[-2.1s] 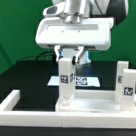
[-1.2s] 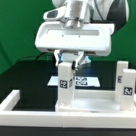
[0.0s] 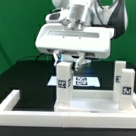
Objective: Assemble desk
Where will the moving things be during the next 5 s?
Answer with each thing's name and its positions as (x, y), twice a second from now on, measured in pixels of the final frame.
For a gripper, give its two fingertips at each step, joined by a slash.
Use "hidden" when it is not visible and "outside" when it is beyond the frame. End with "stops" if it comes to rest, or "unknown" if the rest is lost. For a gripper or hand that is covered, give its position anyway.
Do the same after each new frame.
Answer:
white desk leg: (64, 84) (61, 85) (60, 85) (59, 85) (59, 85) (59, 85) (59, 85) (59, 85) (59, 85) (57, 84) (65, 86)
white desk top with attached legs: (94, 101) (94, 101) (94, 101) (94, 101) (94, 101) (94, 101) (94, 101) (94, 101) (94, 101) (92, 101) (98, 102)
gripper: (59, 67)/(72, 69) (54, 67)/(78, 70) (54, 67)/(78, 70) (49, 61)/(73, 63) (39, 52)/(63, 52) (44, 53)/(67, 52) (43, 55)/(67, 54) (44, 69)/(67, 69) (46, 73)/(64, 74) (51, 73)/(59, 75) (60, 74)/(64, 77)

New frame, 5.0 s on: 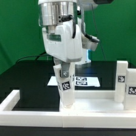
white desk leg: (65, 86) (68, 86) (71, 86) (71, 86) (71, 86) (71, 86) (71, 86) (69, 86) (68, 87) stops
gripper: (60, 74)/(64, 77) (74, 75)/(72, 77) (75, 75)/(72, 78) (67, 73)/(79, 77) (59, 76)/(82, 78) (63, 77)/(77, 78) (66, 77)/(73, 79) (65, 77)/(65, 79) (68, 77)/(62, 81) (68, 74)/(74, 78) (64, 75)/(79, 78)

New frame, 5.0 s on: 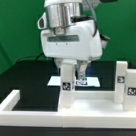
gripper: (64, 75)/(79, 78) (63, 76)/(82, 78) (69, 76)/(75, 78) (73, 77)/(72, 80) (75, 78)/(72, 80) (70, 74)/(79, 78) (62, 76)/(83, 78) (67, 77)/(77, 78) (68, 77)/(73, 79) (75, 78)/(71, 80) (74, 76)/(75, 81)

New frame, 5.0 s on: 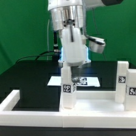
gripper: (74, 76)/(75, 81) (68, 76)/(81, 79) (61, 76)/(83, 79) (67, 77)/(75, 78) (73, 77)/(73, 79) (75, 77)/(72, 80) (69, 76)/(77, 81) (62, 76)/(81, 80) (60, 80)/(76, 82) (65, 80)/(72, 82) (69, 80)/(69, 83)

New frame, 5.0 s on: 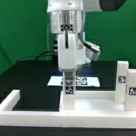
gripper: (69, 80)/(69, 83) (72, 81)/(68, 84) (68, 78)/(76, 84) (62, 79)/(79, 83) (63, 81)/(81, 83) (66, 81)/(74, 83) (67, 81)/(69, 83) (71, 81)/(67, 83) (72, 81)/(66, 84) (74, 81)/(76, 86) (70, 80)/(84, 84)

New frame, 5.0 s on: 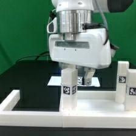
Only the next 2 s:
gripper: (70, 80)/(84, 84) (63, 80)/(82, 84) (67, 81)/(74, 83) (69, 81)/(68, 84) (71, 81)/(67, 84)

